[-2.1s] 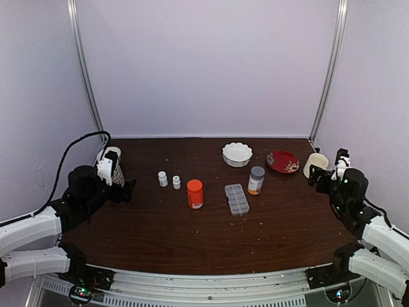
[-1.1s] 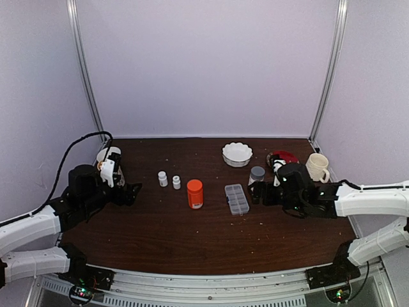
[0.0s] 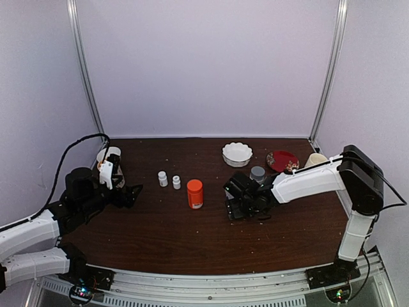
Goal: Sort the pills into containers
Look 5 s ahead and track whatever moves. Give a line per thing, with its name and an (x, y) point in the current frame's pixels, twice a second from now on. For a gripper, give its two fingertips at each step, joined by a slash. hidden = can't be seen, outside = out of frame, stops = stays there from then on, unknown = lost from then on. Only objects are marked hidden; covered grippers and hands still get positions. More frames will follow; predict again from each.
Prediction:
clear plastic pill organizer: (236, 199) (235, 198) (233, 190) (218, 185) (204, 180) (196, 176) (192, 175) stops
robot's left gripper: (122, 177)/(142, 186) (123, 179)/(143, 187) (137, 180)/(152, 183) (159, 167)/(169, 171) (175, 164)/(182, 168) (183, 164)/(185, 169) (184, 160)/(182, 164) stops
robot's right gripper: (231, 210)/(250, 205) (230, 209)/(246, 204) (233, 205)/(248, 199) (222, 201)/(234, 193) (211, 201)/(217, 191) (206, 197)/(209, 188) (203, 198)/(206, 189) (202, 194)/(204, 186) (200, 194)/(202, 185) (199, 196)/(201, 187) (199, 198)/(201, 188)

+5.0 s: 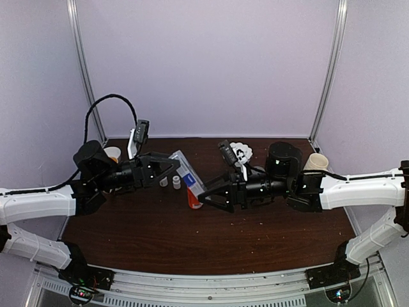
clear plastic pill organizer: (189, 175) (188, 180) (186, 181) (185, 182) (185, 182) (185, 182) (184, 183) (187, 180) (191, 180) (191, 180) (195, 182)
robot's left gripper: (181, 160)/(179, 164) (178, 164)/(184, 165) (172, 168)/(182, 168) (171, 170)/(182, 169) (170, 169)/(181, 168) (170, 170)/(181, 169) (169, 169)/(179, 169) (173, 165)/(181, 166) (178, 163)/(184, 165) stops
robot's right gripper: (199, 197)/(201, 188) (196, 199)/(209, 182) (189, 189)/(204, 175) (184, 186)/(198, 173) (187, 183)/(192, 179) (188, 184)/(192, 181) (192, 179)/(201, 173) (196, 186)/(206, 175) (197, 186)/(202, 180) (199, 180)/(199, 179) (206, 176)/(206, 176)

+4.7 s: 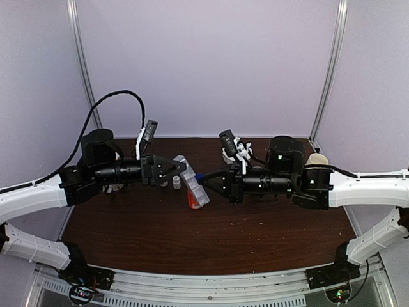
clear plastic pill organizer: (192, 181) (197, 183) (203, 188) (214, 199) (224, 210) (225, 214) (225, 216) (226, 216) (229, 216) (232, 216) (234, 216)
robot's left gripper: (179, 164)/(185, 166) (179, 164)/(186, 167) (175, 164)/(186, 167) (167, 174)/(180, 178) (189, 195)/(193, 198) (207, 208)/(211, 211) (212, 216)/(216, 218) stops
robot's right gripper: (201, 179)/(201, 179) (206, 177)/(207, 177) (216, 179)/(217, 178) (229, 182)/(229, 182) (230, 200)/(230, 200) (231, 207)/(232, 207) (231, 206)/(231, 206) (233, 205)/(233, 205) (240, 203)/(241, 204) (252, 208)/(257, 208) (253, 212)/(260, 212)

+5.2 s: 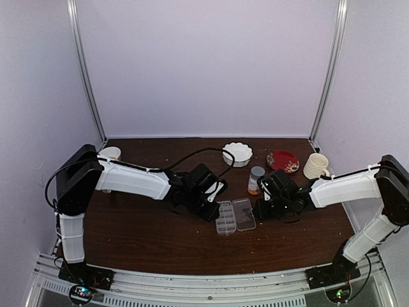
robot's left gripper: (215, 215)/(218, 217) (215, 209)/(220, 212) (193, 179)/(207, 187) (177, 179)/(197, 189) (168, 162)/(188, 172) (161, 162)/(182, 172) (160, 162)/(182, 171) (159, 162)/(180, 171) (163, 164)/(183, 173) stops
robot's right gripper: (254, 212)/(261, 211) (254, 202)/(261, 202) (255, 189)/(260, 188) (259, 176)/(271, 175) (251, 161)/(273, 160) (252, 170)/(271, 167) (251, 172)/(266, 169) (253, 167)/(266, 165) (255, 167)/(267, 164) (253, 177)/(271, 172) (255, 178)/(270, 173)

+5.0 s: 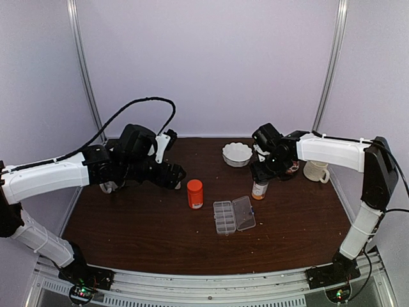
grey-capped pill bottle with orange and white label: (260, 185) (260, 185) (244, 156) (209, 157) (192, 156) (190, 156) (193, 155) (200, 160) (202, 166) (191, 165) (180, 166)
robot's left gripper: (165, 165)/(185, 175) (165, 165)/(185, 175) (171, 158)/(190, 173) (172, 148)/(187, 181) (172, 146)/(185, 178) (175, 153)/(183, 174) (181, 153)/(183, 168) (192, 162)/(187, 168) (193, 169)/(190, 172) (177, 160)/(177, 173) (166, 168)/(169, 187)
robot's right gripper: (255, 178)/(270, 173) (256, 177)/(269, 174) (248, 146)/(259, 145) (220, 142)/(226, 142) (207, 140)/(211, 142) (205, 143)/(208, 144) (213, 146)/(212, 135) (225, 168)/(223, 144) (228, 179)/(227, 152) (237, 184)/(234, 141) (234, 158)/(237, 152)

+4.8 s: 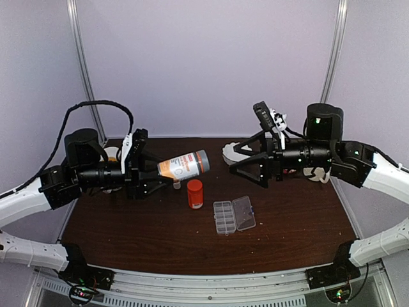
grey-capped pill bottle with orange and white label: (183, 166) (175, 164) (172, 159) (173, 159) (176, 162) (177, 165) (178, 166) (178, 167) (180, 167) (181, 167) (184, 167)
robot's left gripper: (169, 164)/(172, 180) (159, 161)/(163, 182) (156, 155)/(161, 177) (158, 155)/(162, 177) (161, 158)/(166, 180) (163, 160)/(166, 182) (163, 161)/(167, 183) (164, 161)/(168, 184) (166, 165)/(170, 187) (167, 165)/(169, 187) (171, 165)/(169, 179)
robot's right gripper: (231, 168)/(235, 149) (246, 137)/(248, 146) (265, 128)/(263, 144) (271, 126)/(267, 143) (220, 131)/(224, 141) (200, 156)/(208, 160) (199, 157)/(205, 160) (197, 165)/(203, 165) (196, 166)/(201, 166) (198, 169)/(202, 165) (205, 167)/(205, 151)

